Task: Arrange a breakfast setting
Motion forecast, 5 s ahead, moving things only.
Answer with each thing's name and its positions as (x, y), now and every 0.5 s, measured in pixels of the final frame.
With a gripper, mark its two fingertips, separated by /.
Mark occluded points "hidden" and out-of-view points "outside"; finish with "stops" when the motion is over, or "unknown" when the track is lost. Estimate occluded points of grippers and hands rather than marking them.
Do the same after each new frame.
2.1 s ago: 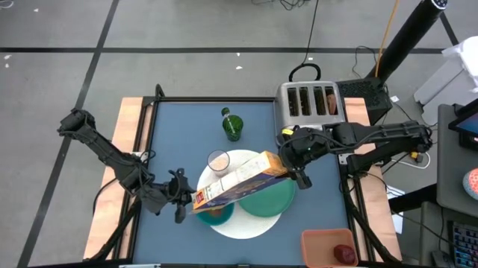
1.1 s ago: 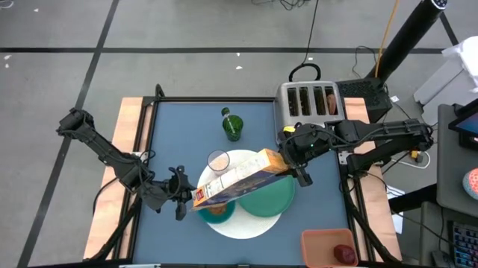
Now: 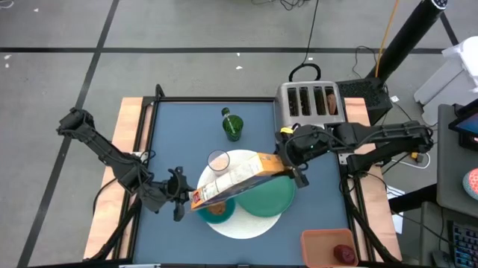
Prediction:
robot's left gripper: (202, 194)/(202, 194) (201, 195)/(201, 195) (201, 195)/(201, 195) (201, 196)/(201, 196) (202, 196)/(202, 196) (201, 195)/(201, 195) (202, 194)/(202, 194) (204, 186)/(204, 186) (207, 180)/(207, 180) (208, 179)/(208, 179) (211, 167)/(211, 167)
robot's right gripper: (270, 175)/(266, 162) (269, 173)/(264, 161) (263, 174)/(258, 161) (261, 176)/(255, 163) (264, 175)/(258, 162) (263, 175)/(258, 162) (268, 177)/(263, 164) (275, 179)/(270, 167) (277, 179)/(273, 169) (276, 181)/(272, 171) (279, 180)/(275, 170)

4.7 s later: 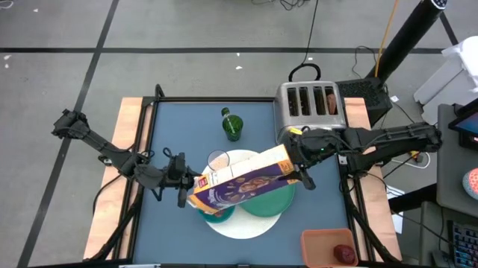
purple and orange cereal box: (243, 179) (249, 170) (253, 168) (255, 164) (261, 160) (269, 146) (271, 139) (272, 134) (269, 135) stops
robot's left gripper: (209, 177)/(209, 177) (212, 160)/(212, 160) (209, 151)/(209, 153) (204, 130)/(204, 143) (185, 117)/(186, 130) (199, 129)/(200, 143) (222, 137)/(224, 151) (225, 130)/(229, 143) (229, 133)/(232, 156) (245, 134)/(248, 158) (245, 129)/(248, 154)
robot's right gripper: (278, 181)/(275, 170) (279, 178)/(275, 168) (280, 177)/(276, 166) (279, 171)/(276, 160) (282, 167)/(279, 156) (292, 160)/(290, 146) (293, 152)/(292, 139) (291, 153)/(290, 140) stops

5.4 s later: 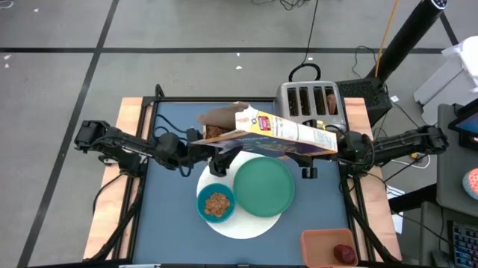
purple and orange cereal box: (265, 134) (263, 135) (262, 131) (261, 130) (261, 128) (251, 115) (227, 95) (191, 77) (164, 73) (160, 81) (164, 91)
robot's left gripper: (237, 121)/(242, 147) (237, 121)/(242, 146) (239, 129)/(241, 140) (239, 130)/(241, 138) (239, 129)/(240, 137) (233, 124)/(234, 132) (206, 104)/(209, 112) (164, 82)/(169, 87) (145, 82)/(152, 85) (148, 91)/(155, 93) (154, 101)/(160, 102)
robot's right gripper: (286, 152)/(286, 140) (283, 153)/(283, 140) (282, 154)/(283, 140) (282, 154)/(282, 140) (282, 155)/(282, 139) (283, 152)/(285, 129) stops

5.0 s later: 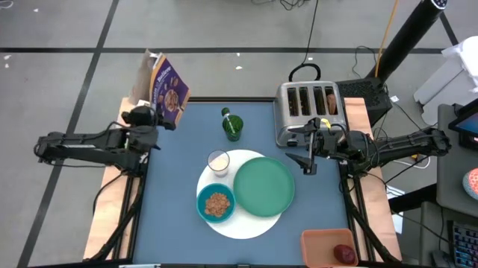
purple and orange cereal box: (164, 91) (170, 102) stops
robot's left gripper: (154, 101)/(160, 102) (161, 110)/(167, 111) (161, 110)/(167, 111) (161, 110)/(167, 111) (159, 110)/(168, 111) (158, 110)/(170, 111) (156, 110)/(173, 112) (157, 106)/(176, 110) (152, 99)/(172, 103) (146, 91)/(164, 93) (139, 87)/(156, 87)

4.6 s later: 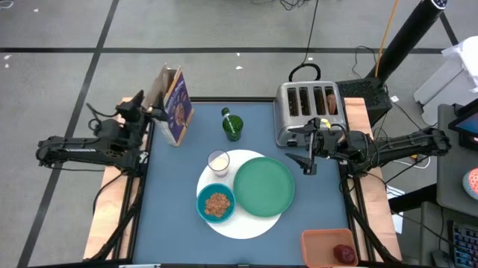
robot's left gripper: (144, 90)/(162, 92) (138, 86)/(155, 86) (151, 85)/(168, 95) (171, 103)/(186, 119) (187, 121)/(199, 141) (193, 126)/(206, 146) stops
robot's right gripper: (286, 153)/(288, 130) (286, 153)/(288, 130) (287, 139)/(292, 118) (294, 112)/(307, 97) (321, 85)/(343, 78) (364, 62)/(388, 63) (330, 71)/(352, 69) (327, 55)/(347, 56) (292, 53)/(310, 46) (316, 74)/(332, 67) (322, 90)/(337, 83)

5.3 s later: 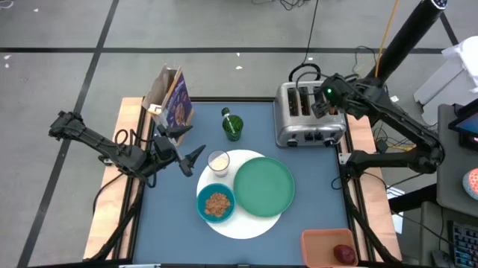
brown bagel half: (332, 104) hidden (332, 104) hidden hidden (332, 102) (331, 99) (327, 95) (315, 99) (296, 116) (284, 133)
robot's right gripper: (320, 100)/(335, 92) (322, 101)/(336, 93) (327, 101)/(340, 94) (329, 100)/(338, 96) (329, 104)/(334, 101) (329, 100)/(333, 98) (332, 97)/(335, 96) (328, 92)/(331, 90) (322, 92)/(325, 90) (300, 107)/(300, 106) (285, 137)/(284, 136)

